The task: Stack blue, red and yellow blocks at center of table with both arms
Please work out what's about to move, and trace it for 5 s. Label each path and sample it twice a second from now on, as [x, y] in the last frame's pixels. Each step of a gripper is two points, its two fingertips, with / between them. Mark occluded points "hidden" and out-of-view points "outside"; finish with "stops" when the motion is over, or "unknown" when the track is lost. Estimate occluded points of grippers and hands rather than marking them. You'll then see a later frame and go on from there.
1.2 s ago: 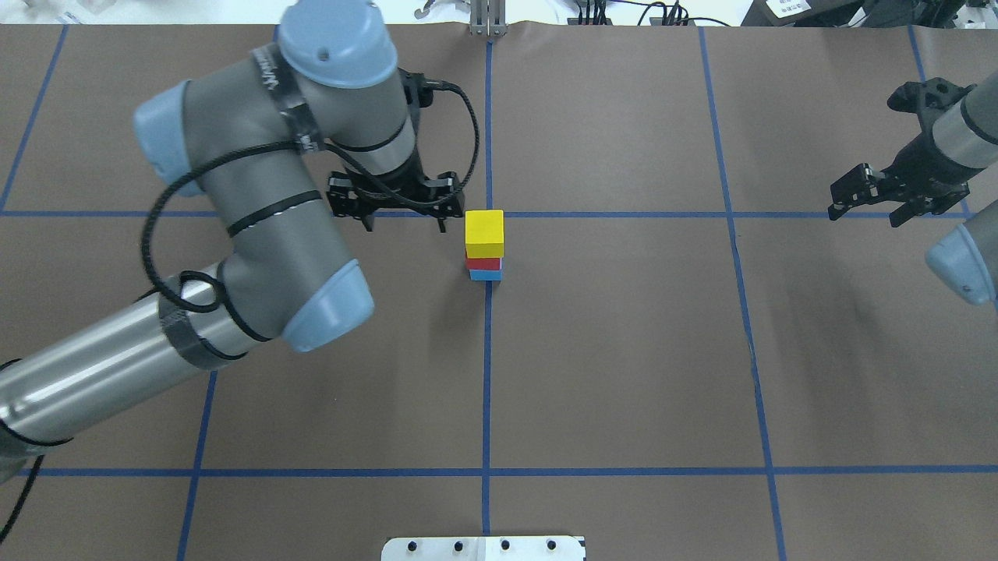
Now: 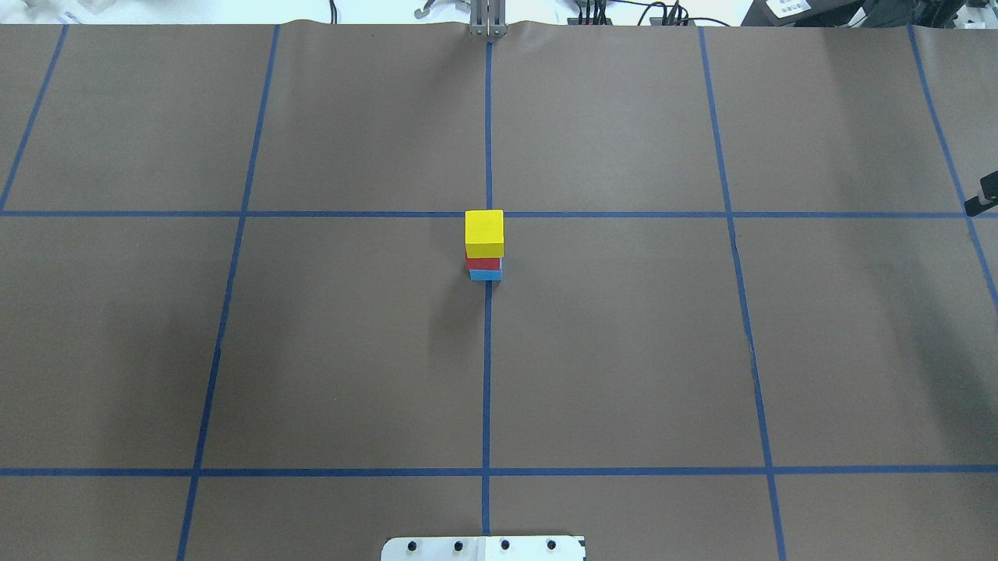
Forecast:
robot's right gripper: [970, 211]/outside [986, 203]/outside [987, 192]/outside outside outside stops

